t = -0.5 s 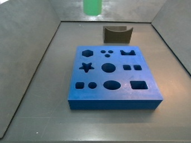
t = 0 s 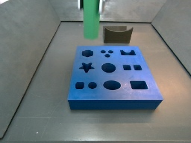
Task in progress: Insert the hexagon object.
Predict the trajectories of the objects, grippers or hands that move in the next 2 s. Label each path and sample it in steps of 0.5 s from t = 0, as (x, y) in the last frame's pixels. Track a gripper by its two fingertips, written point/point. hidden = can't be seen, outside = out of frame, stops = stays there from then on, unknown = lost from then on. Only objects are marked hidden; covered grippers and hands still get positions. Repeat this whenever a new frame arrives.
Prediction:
green hexagonal peg: (91, 16) (86, 36) (87, 39) (88, 43) (89, 47)
robot gripper: (81, 8)/(100, 13) (79, 30)/(92, 36) (80, 34)/(91, 39) (81, 40)/(93, 45) (83, 46)/(95, 51)

